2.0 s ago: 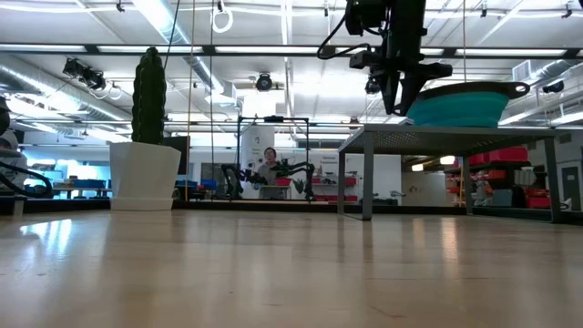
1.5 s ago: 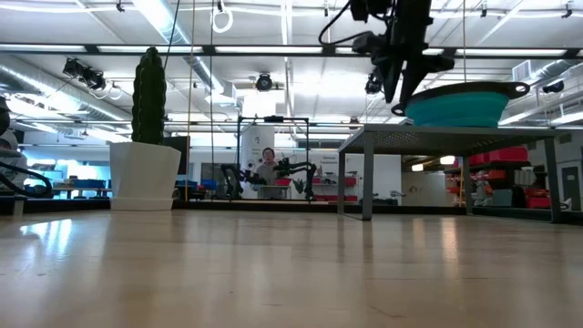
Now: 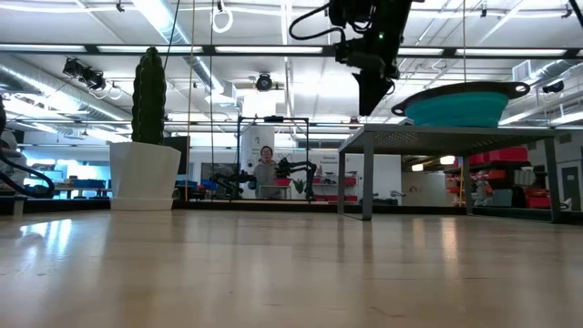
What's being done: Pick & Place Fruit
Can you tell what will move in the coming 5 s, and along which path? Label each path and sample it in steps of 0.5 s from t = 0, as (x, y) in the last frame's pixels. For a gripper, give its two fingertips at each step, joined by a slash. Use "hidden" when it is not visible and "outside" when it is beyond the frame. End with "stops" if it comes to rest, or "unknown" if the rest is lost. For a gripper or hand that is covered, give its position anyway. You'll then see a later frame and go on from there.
robot's right gripper: (362, 115)/(366, 114) (364, 124)/(367, 122) (360, 129)/(362, 124) (361, 139)/(362, 134) (364, 135)/(365, 129) (369, 136)/(370, 130) (370, 134)/(371, 127) (361, 138)/(363, 132) (373, 139)/(375, 133) (369, 127)/(371, 121) (369, 116)/(371, 115)

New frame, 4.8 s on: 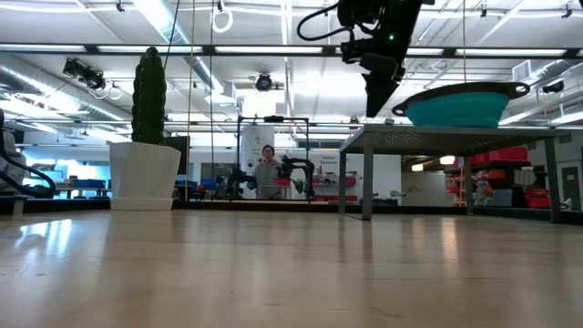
robot's left gripper: outside outside outside outside outside outside outside (289, 15)/(289, 12) (233, 16)/(233, 16) (181, 27)/(181, 27) (161, 40)/(161, 40)
robot's right gripper: (368, 117)/(371, 116) (368, 116)/(369, 114) (376, 130)/(377, 125) (381, 130)/(381, 125) (381, 128)/(382, 123) (374, 84)/(376, 82) (391, 50)/(393, 56) (421, 45)/(417, 55) (443, 60)/(443, 60) (458, 83)/(458, 83) (460, 81)/(460, 81)

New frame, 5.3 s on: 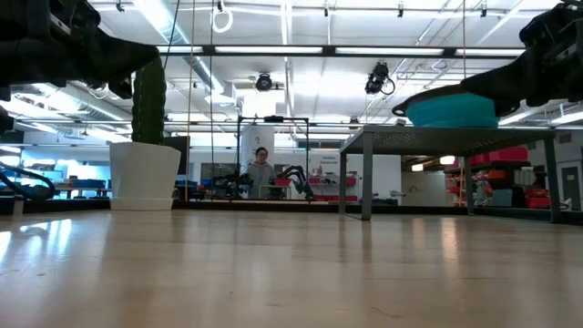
robot's left gripper: (158, 53)/(158, 53) (164, 64)/(163, 62) (165, 76)/(165, 75) stops

